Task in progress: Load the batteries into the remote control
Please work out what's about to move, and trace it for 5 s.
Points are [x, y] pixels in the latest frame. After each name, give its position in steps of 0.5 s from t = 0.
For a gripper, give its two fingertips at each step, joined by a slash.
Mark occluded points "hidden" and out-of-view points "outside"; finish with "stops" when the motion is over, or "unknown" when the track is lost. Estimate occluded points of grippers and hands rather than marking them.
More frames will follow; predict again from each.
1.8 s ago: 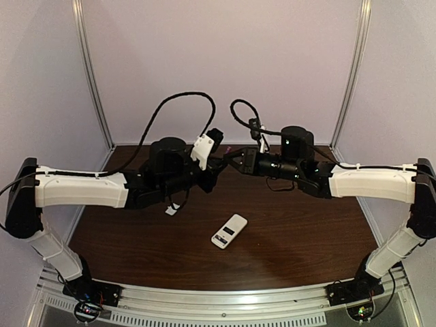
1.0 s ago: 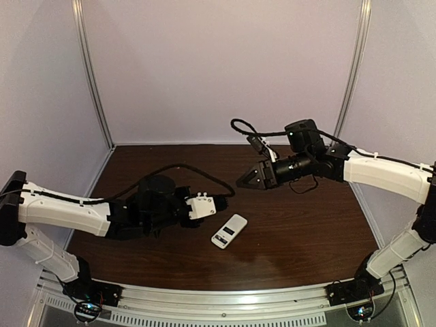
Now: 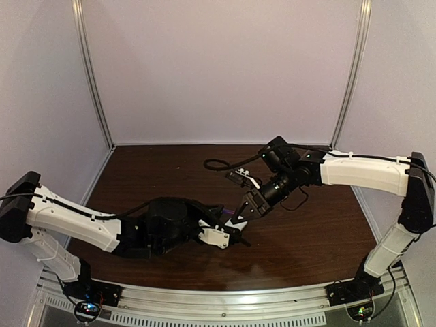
purple battery: [228, 212] [230, 208] [237, 187] [234, 168] [227, 171] [224, 175] [224, 175] [217, 199] [214, 230] [217, 236] [218, 237]
left gripper: [223, 206]/[221, 212] [219, 201]/[215, 209] [200, 177]/[194, 183] [191, 153]/[200, 160] [212, 163]/[214, 166] [218, 165]/[217, 168] [218, 167]/[218, 170] [212, 191]/[212, 194] [210, 220]/[209, 224] [216, 228]/[214, 231] [217, 229]/[215, 232]
right gripper: [231, 220]/[234, 223] [233, 217]/[235, 220] [238, 195]/[240, 199] [234, 177]/[234, 181] [227, 181]/[227, 185] [222, 184]/[223, 188] [221, 186]/[222, 191] [240, 194]/[232, 206] [239, 224]/[239, 229] [232, 230]/[236, 235] [232, 233]/[228, 242]

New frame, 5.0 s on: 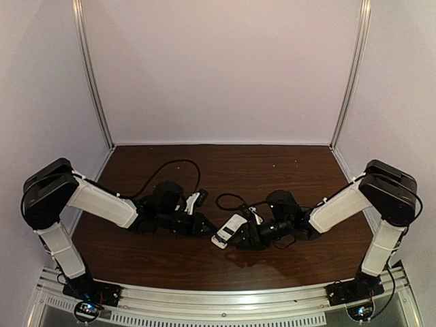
left gripper: [217, 230]/[215, 232] [217, 230]/[215, 233] [217, 231]/[216, 234] [215, 227]/[214, 230] [214, 222]/[212, 225] [212, 218]/[211, 221] [213, 220]/[211, 223] [215, 229]/[214, 231] [218, 232]/[216, 234] stops
right gripper: [232, 234]/[228, 243] [226, 230]/[222, 245] [215, 235]/[221, 246] [216, 236]/[222, 245] [216, 237]/[223, 244] [224, 230]/[228, 235] [237, 223]/[239, 226] [243, 227]/[245, 230] stops

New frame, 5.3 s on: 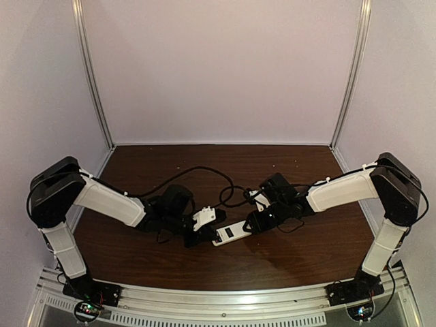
white remote control: [231, 233] [231, 233] [231, 233] [230, 233] [230, 234] [228, 235] [228, 235] [228, 235] [228, 235] [229, 234] [233, 215]
left gripper: [219, 236]/[217, 239] [218, 230]/[216, 233] [218, 230]/[216, 232] [217, 231]/[215, 234] [216, 232]/[215, 235] [216, 237]/[214, 241] [213, 238]/[214, 244] [209, 236]/[214, 245] [212, 237]/[220, 247] [217, 234]/[226, 245] [222, 215]/[232, 226]
right gripper: [243, 228]/[245, 232] [243, 228]/[245, 232] [243, 228]/[245, 231] [243, 227]/[245, 231] [243, 227]/[245, 230] [242, 227]/[244, 230] [241, 218]/[242, 221] [241, 201]/[241, 205] [254, 195]/[254, 198] [261, 194]/[265, 200] [256, 195]/[263, 204]

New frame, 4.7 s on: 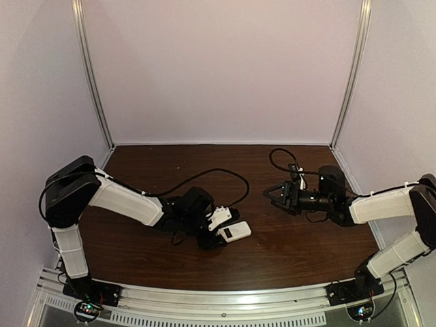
purple battery: hidden hidden hidden [227, 201] [229, 201] [231, 201] [235, 204] [240, 206] [240, 204] [237, 190] [231, 175]
white remote control: [230, 234] [236, 199] [240, 194] [239, 192] [241, 191] [242, 192] [247, 194] [251, 198] [251, 195] [250, 183] [244, 172]
white battery cover: hidden hidden hidden [172, 209] [172, 209] [172, 209] [172, 209] [172, 209] hidden [189, 188] [210, 155]
left gripper: [219, 233]/[227, 244] [224, 199]/[236, 211] [229, 194]/[241, 208] [223, 188]/[240, 204] [215, 181]/[227, 193] [221, 197]/[223, 201] [197, 193]/[198, 198] [174, 205]/[179, 213] [175, 205]/[179, 212] [191, 186]/[189, 191] [208, 154]/[208, 157]
right gripper: [263, 193]/[271, 202] [250, 196]/[256, 205] [239, 192]/[249, 201] [238, 190]/[247, 198] [239, 187]/[244, 193] [240, 188]/[245, 194] [245, 191]/[250, 196] [249, 195]/[253, 200] [249, 193]/[254, 197] [248, 180]/[253, 186] [243, 167]/[248, 174]

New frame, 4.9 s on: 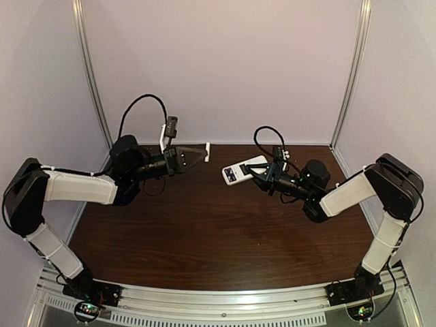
purple battery: [232, 174] [226, 179] [222, 180] [221, 177] [221, 173] [223, 168] [223, 170] hidden hidden hidden hidden
white remote control: [245, 170] [239, 177] [235, 178] [235, 176] [236, 173] [239, 167] [238, 169] stops
white battery cover: [207, 152] [219, 166] [223, 171] [224, 167] [224, 159] [224, 162] [223, 163] [222, 165] [220, 167] stops
left gripper: [206, 151]/[206, 155] [217, 164]/[217, 167] [222, 168]/[222, 171] [223, 164]/[222, 167] [223, 158]/[223, 161] [223, 160]/[222, 163] [223, 161]/[223, 163] [221, 162]/[221, 165] [218, 165]/[217, 167] stops
right gripper: [245, 166]/[249, 172] [239, 173]/[243, 179] [234, 174]/[240, 181] [234, 172]/[239, 179] [235, 169]/[240, 176] [237, 163]/[242, 171] [237, 165]/[241, 172] stops

